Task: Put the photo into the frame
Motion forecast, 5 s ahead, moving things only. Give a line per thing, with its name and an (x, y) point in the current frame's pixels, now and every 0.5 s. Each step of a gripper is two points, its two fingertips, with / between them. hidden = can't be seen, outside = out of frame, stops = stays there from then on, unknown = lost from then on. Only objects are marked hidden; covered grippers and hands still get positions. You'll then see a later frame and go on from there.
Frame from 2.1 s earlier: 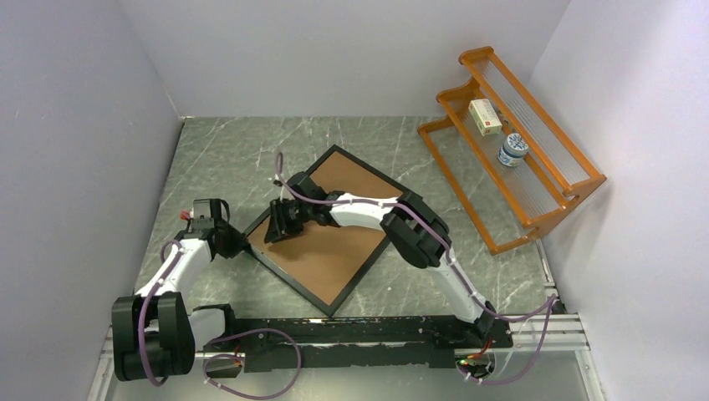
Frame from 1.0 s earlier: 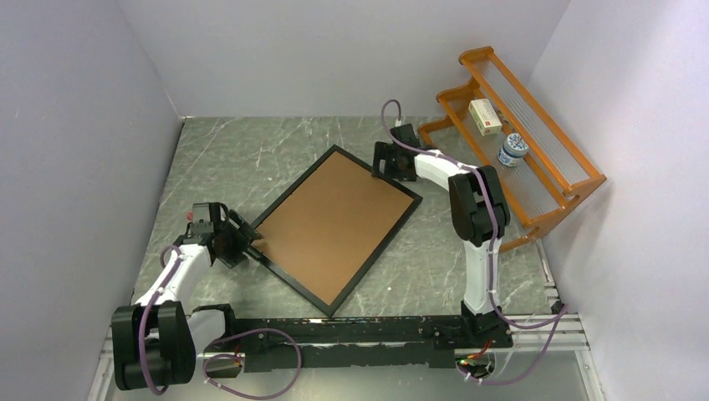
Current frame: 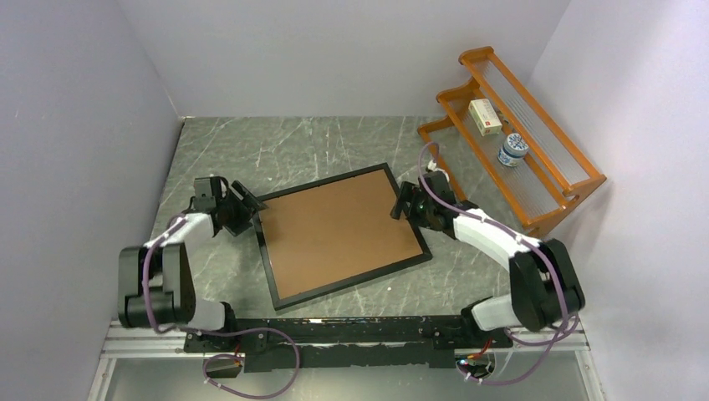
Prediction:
robot's left gripper: (251, 223)/(266, 206) (251, 239)/(257, 232) (261, 243)/(262, 241) (262, 243)/(263, 242) (262, 243)/(263, 242) (262, 243)/(263, 242) (262, 243)/(262, 242) (262, 243)/(263, 242) (262, 243)/(262, 242) (255, 242)/(258, 238) (252, 253)/(266, 236)
robot's right gripper: (392, 213)/(418, 220) (322, 229)/(330, 229) (271, 255)/(272, 255) (270, 255)/(271, 255) (271, 257)/(273, 257) (272, 256)/(275, 256) (273, 256)/(276, 257) (272, 256)/(279, 257) (273, 254)/(282, 254) (335, 209)/(347, 209) (406, 207)/(429, 214)

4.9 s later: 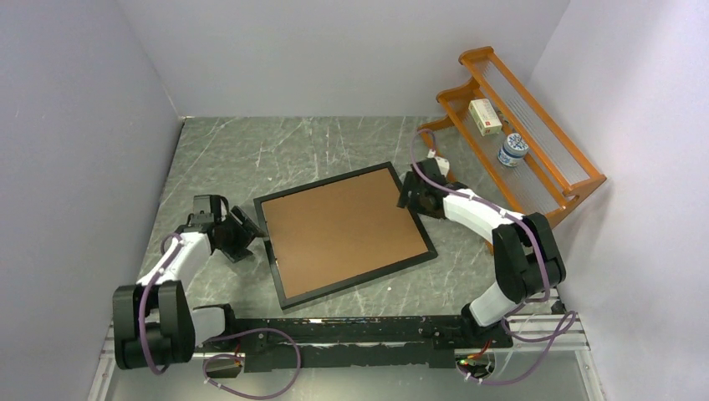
robot's left gripper: (252, 251)/(266, 235) (264, 242)/(276, 228) (269, 199)/(277, 188) (252, 202)/(267, 186) (233, 234)/(247, 219) (247, 249)/(254, 241) (250, 246)/(255, 240) stops
robot's right gripper: (403, 204)/(426, 210) (403, 221)/(422, 229) (397, 241)/(412, 249) (398, 243)/(419, 252) (315, 228)/(322, 228) (268, 250)/(270, 249) (262, 247)/(264, 246) (267, 242)/(269, 242) (266, 240)/(268, 240) (272, 234)/(275, 235) (276, 231)/(280, 231)

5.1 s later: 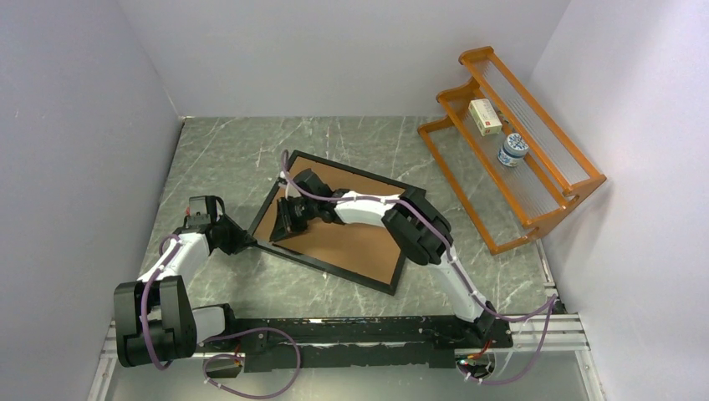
black picture frame with brown backing: (340, 218) (341, 217) (346, 209) (344, 221) (343, 231) stops
robot's left gripper: (251, 242)/(254, 240) (252, 241)/(256, 236) (258, 226)/(260, 222) (259, 213)/(262, 208) (263, 198)/(266, 195) (262, 204)/(272, 190) (275, 227)/(278, 222) stops
robot's right gripper: (271, 239)/(273, 239) (291, 214)/(300, 214) (368, 166)/(393, 169) (383, 186)/(406, 191) (387, 221)/(405, 228) (375, 217)/(397, 223) (299, 233)/(303, 233) (284, 245)/(286, 246) (287, 242)/(288, 242) (289, 242)/(291, 243) (290, 242)/(295, 243)

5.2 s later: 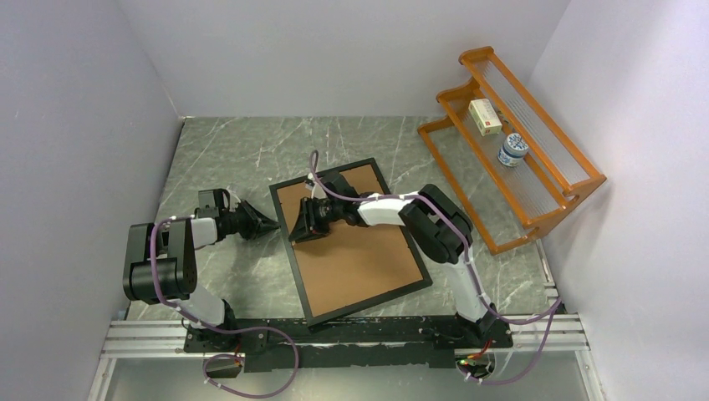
robot's left gripper: (277, 226)/(278, 225) (275, 230)/(278, 225) (277, 241)/(286, 230) (284, 241)/(287, 238) (284, 240)/(286, 238) (285, 239)/(286, 237) (285, 238)/(286, 237) (285, 238)/(286, 236) (279, 242)/(288, 231) (277, 240)/(289, 226) (283, 228)/(294, 214)
robot's right gripper: (293, 240)/(298, 242) (309, 241)/(315, 241) (297, 286)/(299, 286) (296, 286)/(297, 286) (302, 280)/(302, 280) (304, 279)/(305, 279) (303, 280)/(307, 281) (309, 276)/(314, 276) (333, 249)/(346, 249) (401, 222)/(425, 229) (394, 237)/(417, 243)

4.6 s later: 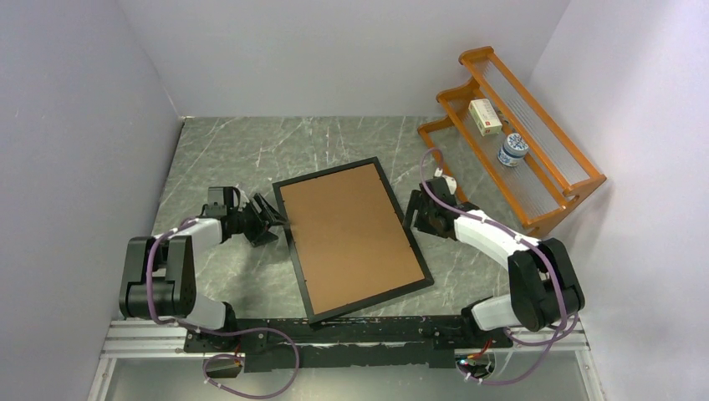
black picture frame with brown backing: (348, 235) (349, 231) (343, 226) (340, 224) (340, 224) (341, 224) (341, 224) (342, 223) stops
robot's left gripper: (277, 236)/(289, 222) (285, 223)/(296, 210) (297, 187)/(308, 176) (263, 191)/(284, 179) (254, 255)/(272, 241) (253, 265)/(266, 255) (254, 263)/(263, 255) stops
robot's right gripper: (407, 222)/(431, 229) (393, 238)/(415, 244) (371, 260)/(391, 265) (366, 248)/(387, 250) (299, 265)/(305, 264) (284, 279)/(289, 278) (287, 272)/(290, 272) (290, 271)/(292, 271) (292, 269)/(295, 268) (295, 265)/(299, 265) (303, 251)/(307, 251)

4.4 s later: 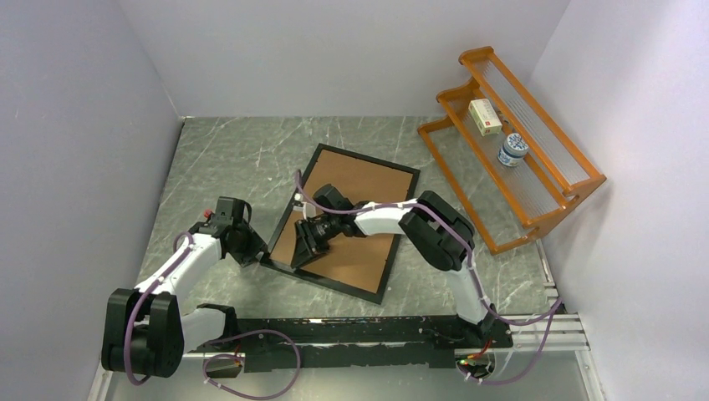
robot's left gripper: (257, 259)/(266, 251) (257, 259)/(266, 251) (254, 259)/(273, 243) (266, 268)/(279, 256) (267, 267)/(277, 258) (268, 265)/(277, 257) (267, 264)/(275, 257) (266, 263)/(274, 257) (263, 261)/(270, 255) stops
robot's right gripper: (294, 265)/(298, 265) (302, 252)/(307, 252) (321, 251)/(329, 249) (333, 279)/(336, 278) (334, 276)/(337, 275) (333, 280)/(335, 279) (335, 279)/(336, 278) (342, 275)/(343, 275) (342, 268)/(345, 267) (331, 278)/(333, 278) (330, 279)/(331, 279)

